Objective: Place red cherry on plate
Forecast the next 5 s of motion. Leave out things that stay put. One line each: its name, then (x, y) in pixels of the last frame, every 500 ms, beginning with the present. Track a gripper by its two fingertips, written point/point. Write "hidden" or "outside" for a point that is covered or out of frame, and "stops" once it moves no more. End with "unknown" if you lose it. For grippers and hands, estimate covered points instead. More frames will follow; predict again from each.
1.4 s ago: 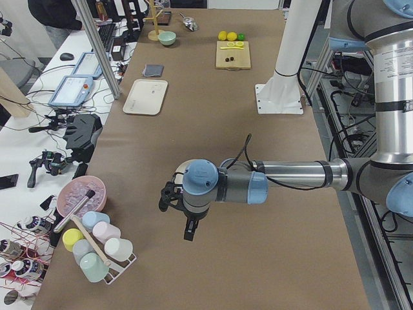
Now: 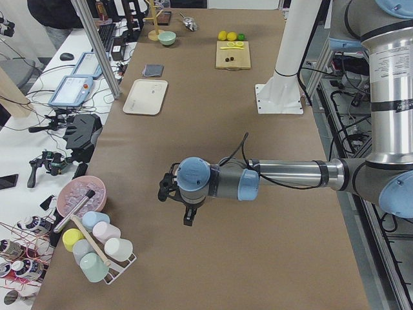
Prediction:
cream round plate: hidden hidden (196, 175) (196, 175) (196, 175) (196, 175) (196, 174) (198, 171) (201, 167) (204, 163) (190, 128)
robot's left gripper: (190, 219)/(197, 196) (187, 203)/(194, 183) (185, 202)/(192, 184) (181, 198)/(189, 180) (185, 201)/(193, 184) (188, 198)/(195, 183) (189, 196)/(194, 184) (193, 197)/(196, 190) (196, 198)/(197, 197) (195, 184)/(195, 183) (184, 139)/(184, 138)

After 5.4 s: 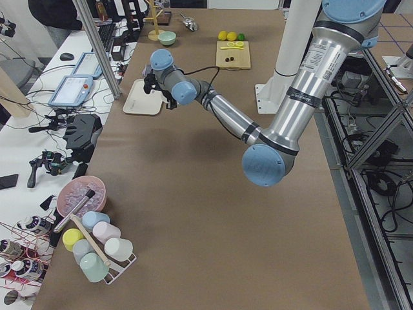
cream round plate: (176, 94) (186, 95) (197, 95) (206, 96) stops
robot's left gripper: (175, 109)/(175, 108) (192, 100)/(192, 99) (206, 102)/(206, 101) (205, 107)/(205, 106) (203, 109)/(204, 105) (191, 115)/(194, 102) (185, 131)/(189, 115) (188, 150)/(194, 132) (188, 155)/(194, 137) stops
robot's right gripper: outside outside outside outside outside outside outside (208, 3)/outside (213, 22)/(214, 16) (217, 42)/(218, 35) (218, 54)/(219, 46)

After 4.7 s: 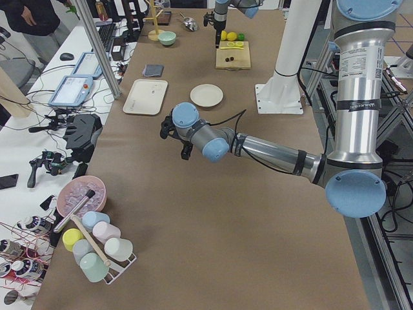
dark red cherry: (227, 59) (227, 59) (227, 59) (227, 59) (227, 59) (227, 59) (227, 59) (227, 59) (220, 50) (209, 34) (198, 25)
dark red cherry: (232, 59) (232, 59) (232, 59) hidden hidden hidden hidden hidden hidden hidden (204, 24)
robot's right gripper: (217, 48)/(218, 40) (219, 57)/(220, 49) (222, 60)/(223, 53) (225, 61)/(226, 54) (228, 61)/(229, 54) (229, 63)/(230, 57) (230, 63)/(231, 59) (231, 62)/(231, 60) (228, 58)/(228, 57) (215, 40)/(216, 39) (202, 21)/(203, 20)

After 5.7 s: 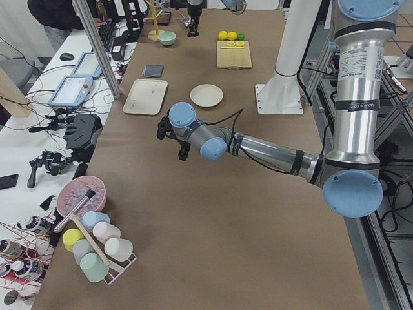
dark red cherry: (190, 35) (195, 59) (200, 84) (202, 95) (201, 99) stops
dark red cherry: (196, 34) (201, 59) (206, 84) (208, 95) (207, 99) stops
robot's left gripper: (185, 157)/(191, 138) (185, 157)/(191, 139) (185, 158)/(191, 139) (185, 158)/(191, 139) (185, 158)/(191, 139) (185, 158)/(191, 140) (185, 159)/(191, 140) (186, 158)/(191, 140) (182, 167)/(189, 148) (171, 197)/(182, 177) (170, 201)/(182, 180)
robot's right gripper: (196, 42)/(197, 40) (204, 75)/(205, 72) (206, 90)/(206, 88) (206, 99)/(206, 96) (203, 101)/(206, 93) (200, 88)/(203, 78) (196, 44)/(199, 36) (196, 17)/(198, 9) (205, 6)/outside outside outside

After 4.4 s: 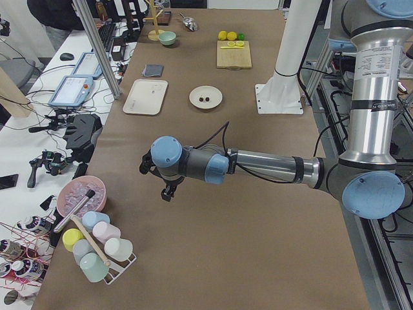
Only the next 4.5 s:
robot's left gripper: (172, 195)/(182, 175) (170, 201)/(182, 180) (170, 200)/(181, 178) (168, 197)/(177, 175) (164, 190)/(173, 169) (158, 175)/(166, 155) (156, 181)/(163, 162) (152, 199)/(159, 179) (148, 198)/(156, 178) (150, 201)/(159, 181)
robot's right gripper: outside outside outside outside outside outside (194, 3)/outside (195, 3)/outside (197, 2)/outside (198, 0)/outside

